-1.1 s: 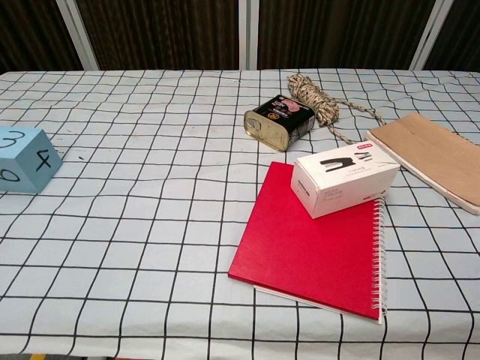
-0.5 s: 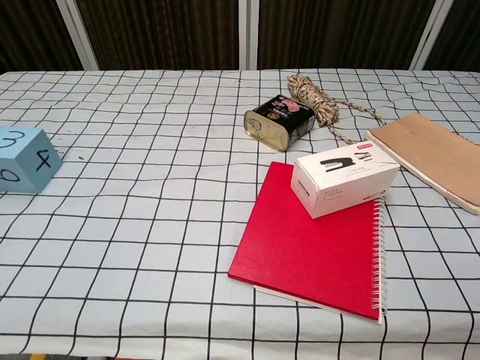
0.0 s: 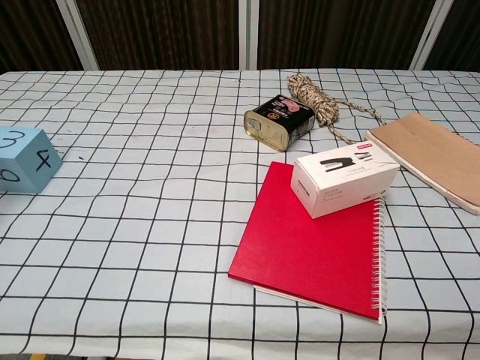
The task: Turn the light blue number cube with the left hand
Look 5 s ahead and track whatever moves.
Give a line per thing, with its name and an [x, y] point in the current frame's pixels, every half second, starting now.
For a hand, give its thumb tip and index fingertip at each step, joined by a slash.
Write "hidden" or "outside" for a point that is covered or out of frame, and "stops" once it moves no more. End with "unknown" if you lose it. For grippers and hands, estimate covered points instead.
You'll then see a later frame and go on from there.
light blue number cube: [22, 159] [22, 159] [24, 158] [29, 153] [34, 146] [36, 137] [34, 129] [28, 127] [20, 125] [11, 120] [16, 119]
left robot hand: outside [17, 179]/[0, 142] [21, 173]/[1, 138] [34, 164]/[4, 134] [48, 149]/[9, 130] [54, 131]/[10, 124] [55, 117]/[7, 120] [49, 108]/[4, 118] outside outside outside

